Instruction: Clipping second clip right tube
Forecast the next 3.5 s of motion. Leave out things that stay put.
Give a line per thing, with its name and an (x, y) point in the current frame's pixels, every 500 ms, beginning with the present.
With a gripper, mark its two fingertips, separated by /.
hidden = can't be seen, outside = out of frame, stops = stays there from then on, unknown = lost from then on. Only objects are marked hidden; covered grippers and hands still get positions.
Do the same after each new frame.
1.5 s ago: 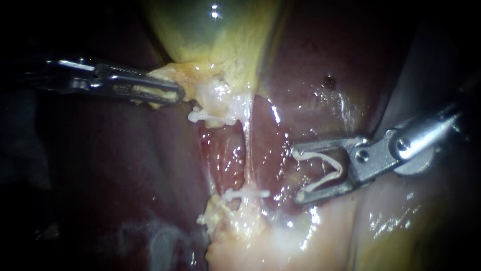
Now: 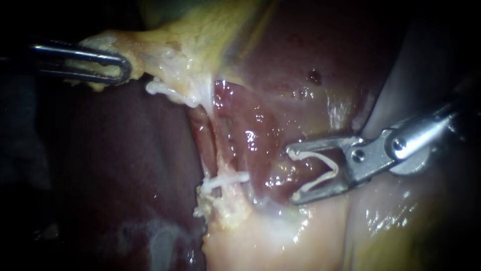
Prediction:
white surgical clip: (313, 170) (279, 160) (246, 160) (231, 166) (223, 173) (213, 187) (214, 188) (217, 183)
right gripper: (287, 150)/(292, 199) (257, 139)/(252, 183) (228, 142)/(220, 182) (213, 149)/(204, 187) (203, 158)/(197, 194) (190, 171)/(188, 211) (189, 176)/(187, 207) (192, 179)/(189, 193)

